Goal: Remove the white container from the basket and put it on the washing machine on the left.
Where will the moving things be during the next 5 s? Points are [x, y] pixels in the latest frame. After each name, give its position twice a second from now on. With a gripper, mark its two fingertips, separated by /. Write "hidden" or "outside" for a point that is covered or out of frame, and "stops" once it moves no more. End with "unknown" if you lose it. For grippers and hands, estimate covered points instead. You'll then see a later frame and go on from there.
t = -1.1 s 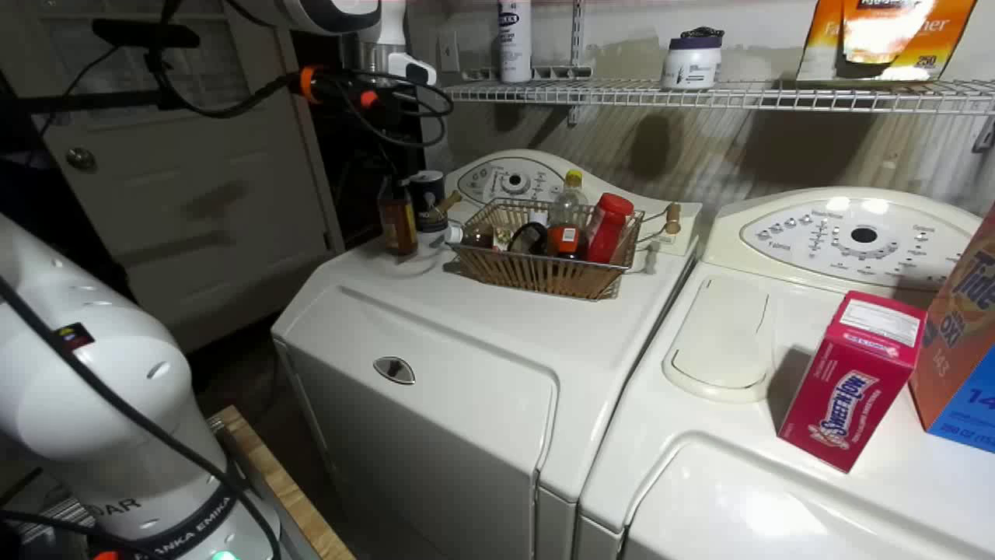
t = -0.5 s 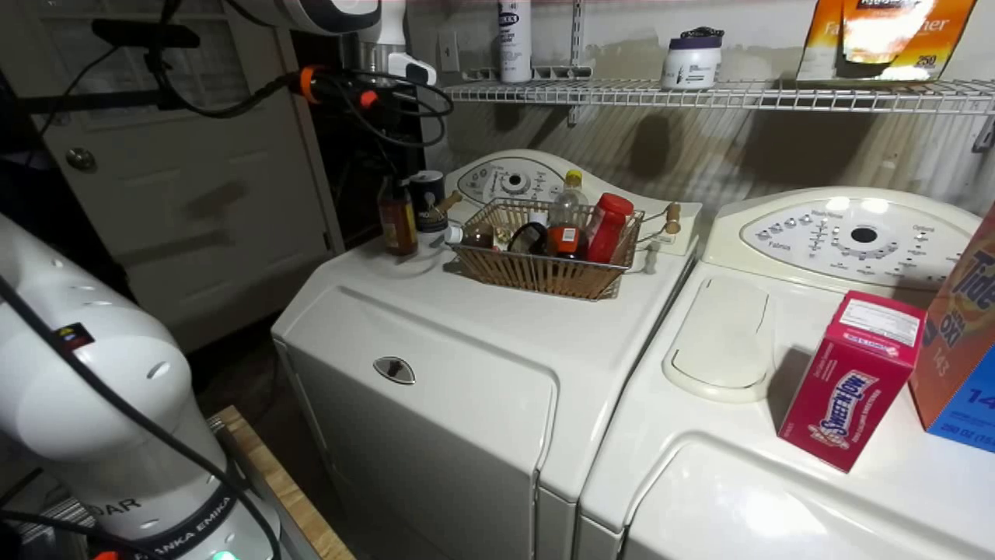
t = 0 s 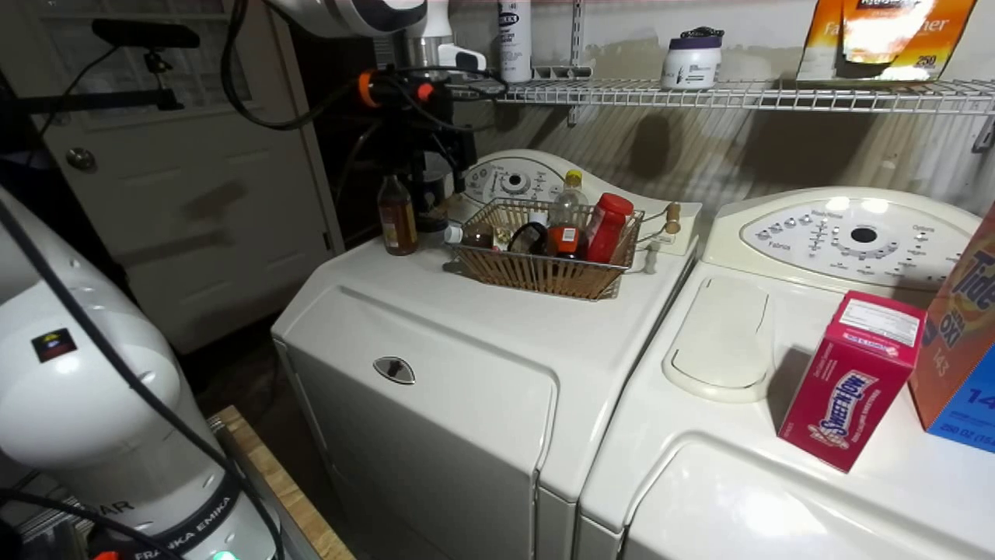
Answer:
white cylindrical container: [535, 233] [535, 233] [535, 233] [535, 233] [535, 233] [535, 233] [536, 233] [527, 213] [517, 175] [518, 128] [569, 154]
gripper: [461, 191]/[423, 184] [505, 177]/[472, 171] [534, 183]/[513, 177] [532, 205]/[517, 199] [540, 216]/[526, 212] [541, 221]/[529, 219] [545, 221]/[531, 221] [542, 219]/[533, 220] [520, 154]/[511, 155] [524, 110]/[514, 110] [594, 105]/[584, 102]

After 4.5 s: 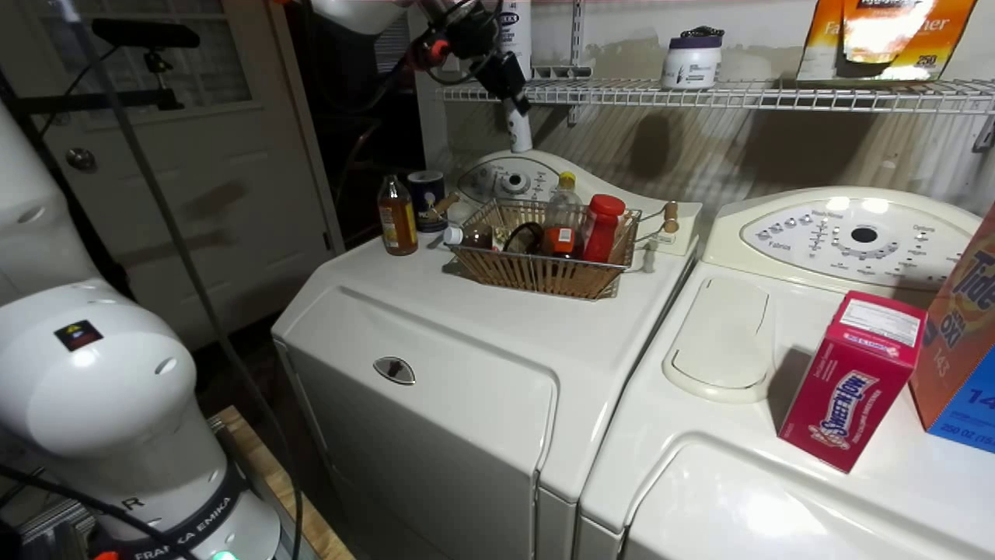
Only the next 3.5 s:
white cylindrical container: [518, 124] [573, 156] [628, 188] [591, 269] [578, 308] stops
gripper: [527, 109]/[517, 109] [599, 107]/[589, 103] [641, 178]/[635, 164] [604, 262]/[599, 245] [591, 294]/[581, 279] [590, 307]/[577, 294] [596, 297]/[569, 276] [569, 208]/[535, 195]

